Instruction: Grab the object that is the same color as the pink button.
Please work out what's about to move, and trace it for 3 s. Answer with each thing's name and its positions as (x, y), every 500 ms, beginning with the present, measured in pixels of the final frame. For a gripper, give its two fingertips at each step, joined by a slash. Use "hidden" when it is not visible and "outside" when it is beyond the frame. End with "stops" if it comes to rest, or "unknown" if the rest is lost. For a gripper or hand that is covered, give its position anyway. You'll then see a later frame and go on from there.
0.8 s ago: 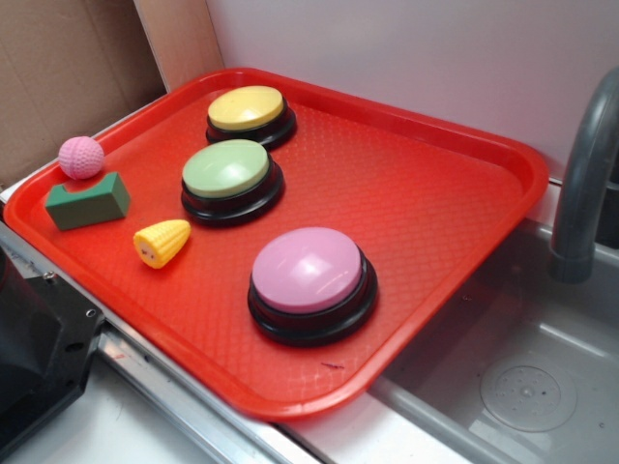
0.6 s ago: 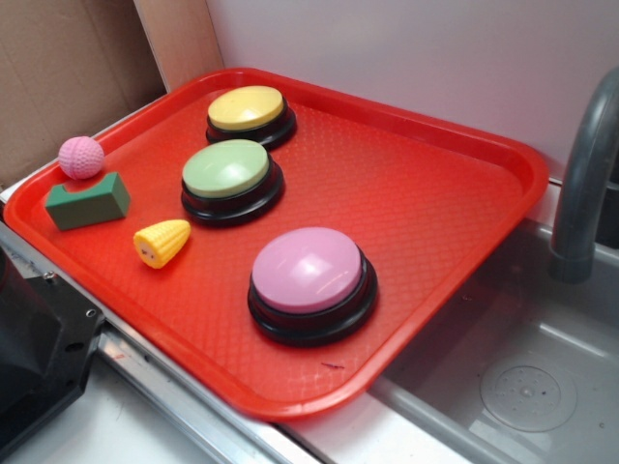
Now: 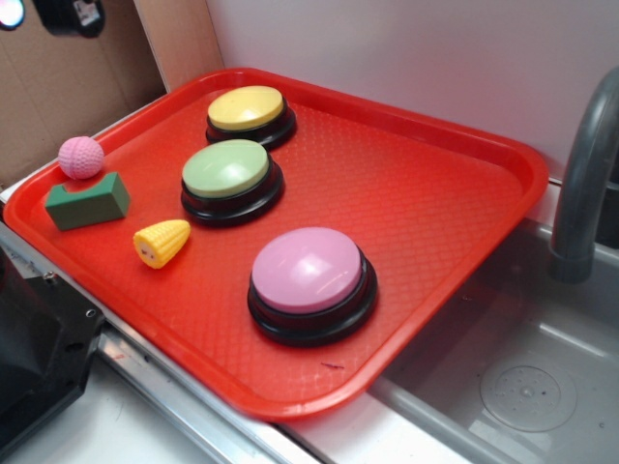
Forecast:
pink dimpled ball: (81, 158) (81, 158) (86, 157) (97, 154) (93, 132) (107, 79) (145, 26)
robot's right gripper: (24, 32)/(87, 37) (27, 66)/(96, 56) (17, 134)/(82, 112) (76, 178)/(136, 157) (79, 165)/(123, 154) (105, 59)/(147, 57) (148, 39)/(179, 47)

